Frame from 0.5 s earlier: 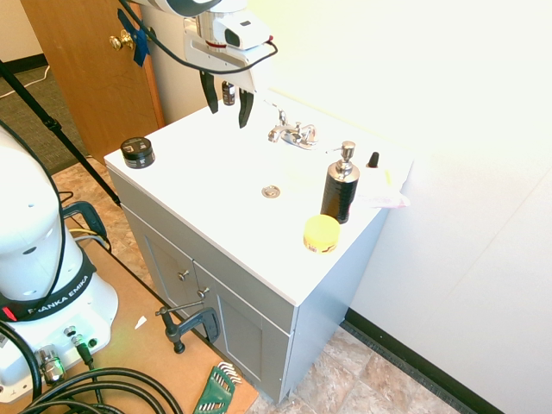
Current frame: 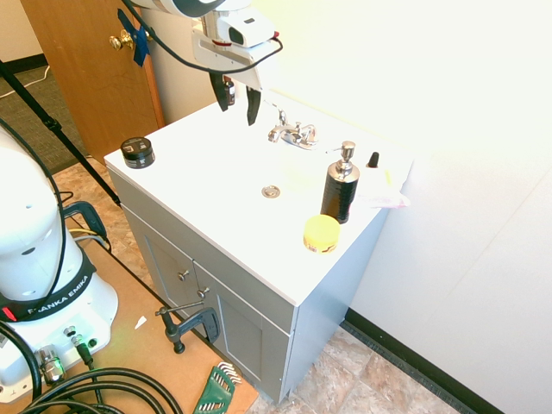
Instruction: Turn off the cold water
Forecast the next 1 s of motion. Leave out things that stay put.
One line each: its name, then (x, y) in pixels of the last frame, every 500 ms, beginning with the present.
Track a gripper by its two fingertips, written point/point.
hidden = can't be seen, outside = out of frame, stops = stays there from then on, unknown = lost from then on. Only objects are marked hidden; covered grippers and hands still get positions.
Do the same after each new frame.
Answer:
gripper: (259, 121)/(235, 107) (303, 130)/(284, 120) (320, 147)/(301, 137)

